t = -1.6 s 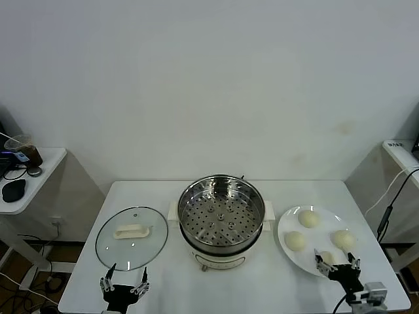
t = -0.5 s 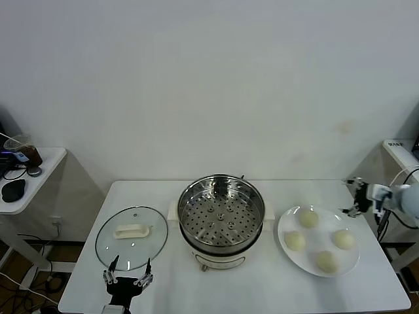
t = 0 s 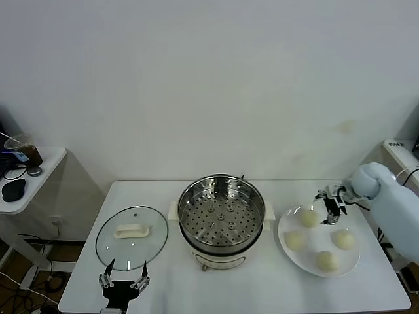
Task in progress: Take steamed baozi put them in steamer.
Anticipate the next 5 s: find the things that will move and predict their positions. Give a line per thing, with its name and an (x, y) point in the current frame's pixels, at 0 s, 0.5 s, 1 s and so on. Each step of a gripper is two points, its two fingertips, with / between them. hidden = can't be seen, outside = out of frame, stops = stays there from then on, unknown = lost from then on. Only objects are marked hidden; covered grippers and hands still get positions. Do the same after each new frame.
white baozi: (309, 218) (309, 218) (309, 218) (309, 215) (305, 197) (266, 168) (241, 169) (228, 183) (220, 192) (218, 195) (218, 196)
robot's left gripper: (114, 259)/(145, 261) (115, 259)/(145, 261) (115, 260)/(145, 261) (117, 259)/(147, 261) (118, 253)/(148, 254) (116, 250)/(147, 251) (115, 252)/(146, 253) (116, 251)/(146, 251) (117, 251)/(147, 252) stops
robot's right gripper: (310, 205)/(317, 225) (307, 207)/(315, 227) (306, 211)/(313, 227) (309, 209)/(314, 222) (293, 177)/(298, 190) (246, 156)/(257, 167) (218, 174)/(233, 180) (215, 188)/(230, 192) (210, 194)/(226, 198) (207, 177)/(229, 187) (242, 144)/(255, 166)

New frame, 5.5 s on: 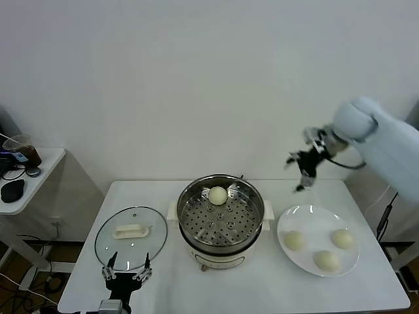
white baozi: (295, 241) (295, 241) (295, 241) (295, 241) (297, 238) (299, 234) (295, 224) (269, 192) (226, 193) (207, 202) (196, 211)
robot's left gripper: (116, 252)/(146, 253) (117, 257)/(147, 258) (117, 258)/(147, 259) (118, 259)/(147, 260) (119, 259)/(148, 260) (121, 258)/(150, 259) (120, 253)/(149, 254) (121, 247)/(150, 248) (123, 247)/(152, 248) stops
robot's right gripper: (294, 185)/(300, 208) (306, 220)/(311, 243) (296, 227)/(301, 249) (293, 231)/(298, 253) (293, 232)/(297, 252) (296, 235)/(298, 244) (295, 212)/(297, 222) (260, 183)/(262, 193) (217, 193)/(219, 203) (199, 206)/(200, 215) (196, 205)/(199, 221)

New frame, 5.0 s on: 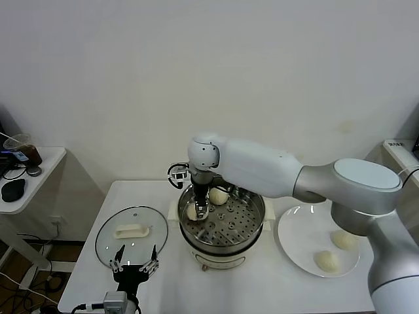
white baozi: (327, 262) (327, 262) (327, 262) (327, 262) (327, 262) (327, 262) (327, 262) (324, 251) (321, 240) (288, 217) (247, 192)
robot's left gripper: (124, 245)/(154, 245) (125, 243)/(155, 244) (120, 246)/(150, 246) (120, 254)/(149, 254) (120, 255)/(149, 255) (120, 254)/(149, 255) (121, 253)/(150, 254) (121, 253)/(150, 254) (121, 249)/(150, 249) (116, 244)/(146, 243) (116, 243)/(147, 242)
robot's right gripper: (196, 205)/(199, 221) (211, 180)/(215, 202) (276, 177)/(284, 200) (320, 227)/(331, 252) (331, 242)/(343, 267) (327, 247)/(337, 271) (323, 251)/(333, 274) (327, 254)/(332, 267) (320, 237)/(323, 244) (273, 181)/(277, 189) (237, 182)/(246, 187)

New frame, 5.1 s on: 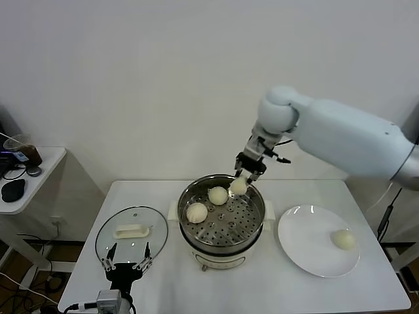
white baozi: (239, 186) (229, 214) (223, 232) stops
robot's left gripper: (116, 243)/(147, 242) (115, 243)/(146, 242) (116, 243)/(146, 242) (117, 243)/(147, 242) (117, 242)/(147, 241) (115, 245)/(145, 244) (115, 251)/(145, 250) (115, 253)/(145, 253) (116, 255)/(146, 254) (116, 254)/(146, 254) (118, 252)/(147, 252)
robot's right gripper: (233, 186)/(242, 190) (222, 216)/(232, 217) (216, 232)/(226, 232) (207, 228)/(231, 228) (220, 188)/(245, 202) (293, 174)/(303, 197) (335, 210)/(343, 232) (342, 225)/(350, 247) (339, 231)/(346, 252) (338, 231)/(344, 250) (341, 232)/(344, 241)

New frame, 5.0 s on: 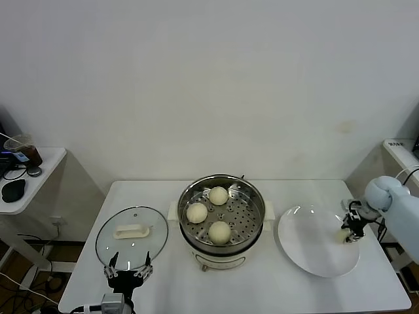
white baozi: (344, 235) (316, 207) (263, 181) (237, 193) (239, 203) (241, 208) stops
robot's left gripper: (118, 252)/(147, 252) (116, 244)/(146, 243) (116, 240)/(147, 239) (117, 239)/(147, 239) (117, 239)/(147, 238) (119, 239)/(148, 238) (116, 241)/(146, 240) (116, 243)/(146, 243) (112, 236)/(143, 238) (107, 216)/(131, 228) (126, 218)/(130, 233)
robot's right gripper: (341, 232)/(344, 241) (306, 198)/(308, 205) (252, 178)/(254, 186) (237, 198)/(239, 205) (236, 206)/(239, 215) (238, 195)/(244, 216) (233, 162)/(234, 185) (276, 92)/(258, 113) (348, 128)/(322, 130) (352, 195)/(328, 191) (345, 215)/(321, 210)

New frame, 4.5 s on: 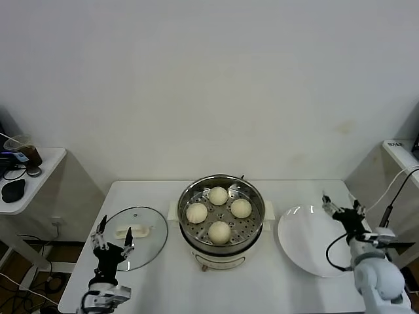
glass lid with cream handle: (132, 238) (132, 238) (132, 238) (132, 238) (132, 238) (132, 238) (128, 237) (120, 231) (118, 219) (142, 209) (170, 203)
robot's left gripper: (107, 216)/(131, 228) (126, 218)/(130, 233) (126, 216)/(126, 231) (125, 214)/(125, 229) (124, 209)/(126, 225) (123, 207)/(126, 221) (119, 216)/(121, 221) (111, 209)/(112, 211) (100, 197)/(101, 199) (122, 187)/(123, 189) (178, 174)/(179, 176)
robot's right gripper: (352, 195)/(328, 191) (345, 215)/(321, 210) (342, 221)/(318, 216) (340, 225)/(316, 220) (340, 229)/(315, 224) (339, 230)/(315, 225) (338, 231)/(314, 226) (339, 228)/(315, 223) (347, 226)/(322, 221) (354, 228)/(328, 223) (356, 233)/(330, 227)

